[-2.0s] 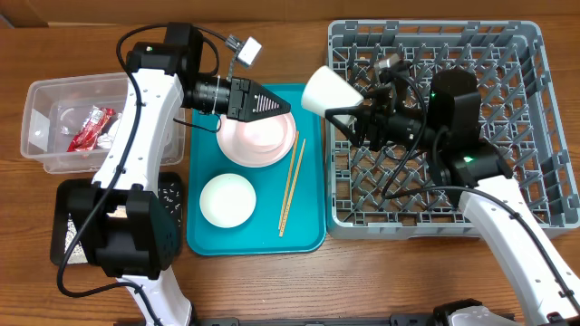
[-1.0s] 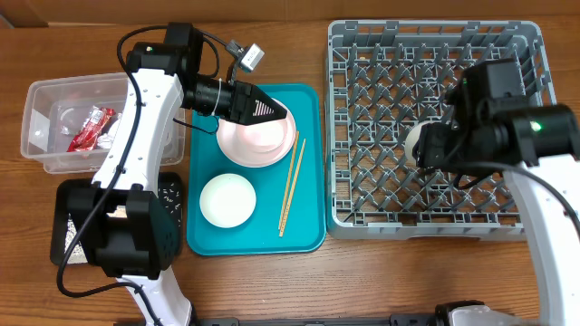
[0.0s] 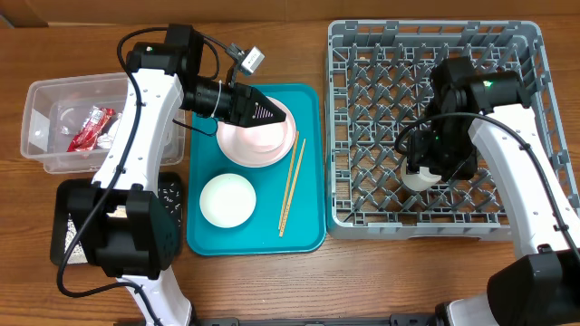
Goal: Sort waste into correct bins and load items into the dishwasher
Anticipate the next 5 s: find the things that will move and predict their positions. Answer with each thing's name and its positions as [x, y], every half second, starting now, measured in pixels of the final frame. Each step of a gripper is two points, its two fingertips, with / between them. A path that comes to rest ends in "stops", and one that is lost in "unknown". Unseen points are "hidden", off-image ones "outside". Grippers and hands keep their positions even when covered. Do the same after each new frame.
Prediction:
robot's left gripper: [281, 116]/[285, 115] [281, 116]/[285, 116] [280, 117]/[284, 117] [280, 117]/[284, 117] [280, 117]/[284, 117] [280, 117]/[285, 117] [273, 116]/[278, 115] [224, 117]/[242, 114] [225, 122]/[244, 117] [241, 136]/[241, 136] [236, 129]/[236, 129]
robot's right gripper: [410, 172]/[440, 175] [406, 173]/[436, 176] [404, 174]/[433, 177] [404, 175]/[434, 178] [402, 172]/[434, 175] [394, 179]/[439, 183] [392, 159]/[439, 163] [378, 129]/[422, 136] [378, 127]/[422, 135] stops

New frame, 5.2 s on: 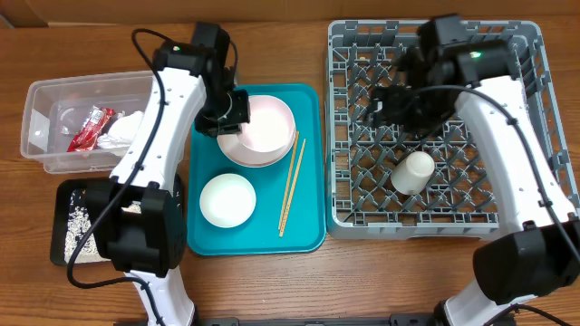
pink bowl: [265, 124] [274, 137] [283, 142] [294, 161] [298, 171] [298, 171] [296, 170] [295, 155] [295, 144] stops
robot's left gripper: [240, 132]/[241, 132] [250, 143]/[250, 143] [257, 144]/[257, 144] [263, 143]/[264, 143] [266, 146]/[277, 145] [270, 166]/[281, 166] [267, 172]/[273, 171] [267, 167]/[268, 167] [270, 146]/[270, 146] stops
robot's right gripper: [361, 124]/[400, 128] [306, 131]/[333, 125] [292, 143]/[331, 132] [300, 133]/[318, 128] [307, 136]/[330, 130] [309, 137]/[333, 131] [310, 139]/[335, 133] [307, 140]/[338, 132] [309, 141]/[329, 136] [306, 141]/[325, 136] [311, 143]/[323, 140]

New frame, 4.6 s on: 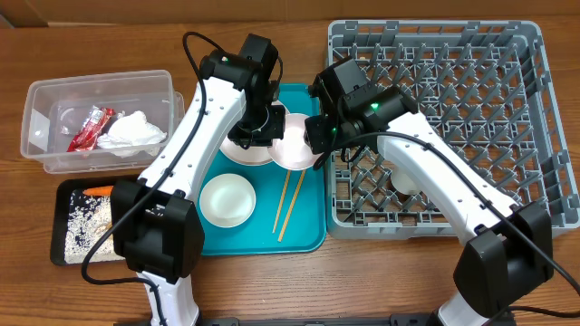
pink bowl: [295, 142] [295, 140] [296, 139] [295, 142] [316, 104] [336, 66] [366, 32] [387, 14] [388, 24] [392, 36] [394, 40]
robot's left gripper: [270, 144]/[270, 144] [270, 142]/[271, 142] [271, 142]/[271, 142] [267, 131]/[282, 130] [209, 90]/[254, 83] [198, 89]/[243, 80] stops
robot's right gripper: [307, 141]/[324, 136] [312, 143]/[323, 140] [322, 138]/[322, 138] [322, 138]/[322, 138] [325, 128]/[325, 128] [364, 66]/[364, 66] [403, 9]/[403, 9] outside [404, 7]/[405, 7] [404, 25]/[404, 25] [399, 29]/[400, 27]

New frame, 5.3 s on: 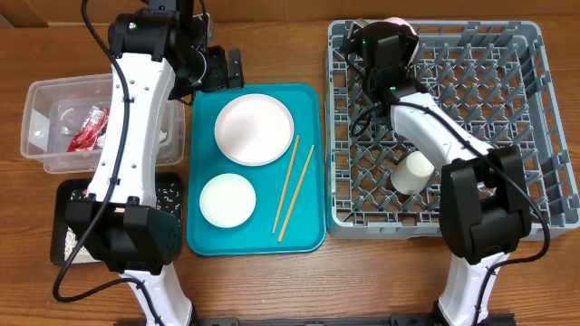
pink bowl: [395, 43] hidden hidden hidden [365, 74] [364, 77] [364, 81] stops
robot's left gripper: [198, 89]/[243, 80] [198, 90]/[243, 80] [198, 89]/[243, 80] [198, 89]/[243, 80] [198, 89]/[243, 80] [198, 89]/[243, 80] [198, 89]/[243, 80] [198, 89]/[243, 80] [198, 89]/[243, 79] [195, 131]/[238, 122] [193, 183]/[240, 177]
robot's right gripper: [401, 39]/[405, 31] [391, 55]/[395, 45] [384, 79]/[393, 54] [367, 74]/[386, 54] [378, 39]/[378, 39] [365, 64]/[366, 64] [368, 82]/[369, 81] [375, 83]/[385, 82] [359, 131]/[373, 130] [356, 148]/[381, 147] [356, 151]/[382, 150]

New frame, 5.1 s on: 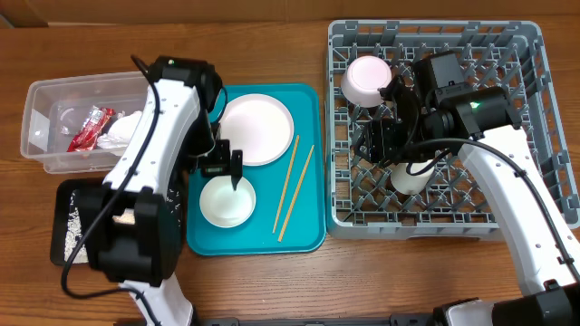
robot's left gripper: [186, 194]/[234, 189] [187, 203]/[230, 196] [192, 214]/[227, 205] [203, 206]/[223, 200] [203, 208]/[223, 202] [196, 200]/[215, 195] [196, 208]/[216, 202] [201, 207]/[212, 204] [204, 206]/[211, 204] [204, 206]/[212, 203] [207, 209]/[211, 208]

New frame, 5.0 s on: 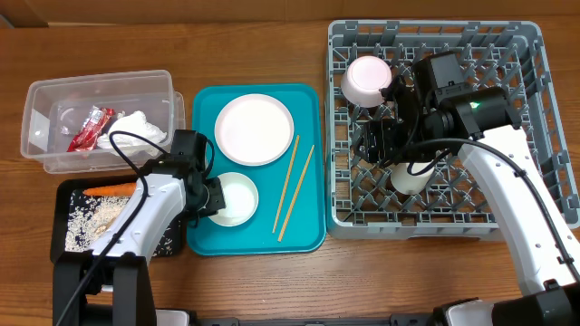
white bowl: [231, 199] [229, 187] [255, 167] [282, 150] [286, 152] [285, 153] [285, 154] [285, 154] [285, 155] [284, 153] [283, 150]
robot's left gripper: [207, 209]/[211, 208] [205, 203]/[205, 203] [219, 154]/[219, 154] [259, 154]/[259, 154] [260, 156]/[260, 156] [260, 157]/[260, 157] [259, 157]/[259, 157] [259, 157]/[259, 157] [259, 157]/[259, 157] [259, 155]/[260, 155] [257, 152]/[257, 152]
robot's right gripper: [356, 152]/[388, 151] [355, 151]/[389, 150] [351, 148]/[390, 147] [339, 144]/[353, 142] [307, 149]/[321, 145] [305, 149]/[320, 145] [306, 149]/[313, 147] [303, 141]/[311, 139] [309, 148]/[313, 147] [308, 145]/[312, 144] [305, 148]/[317, 145]

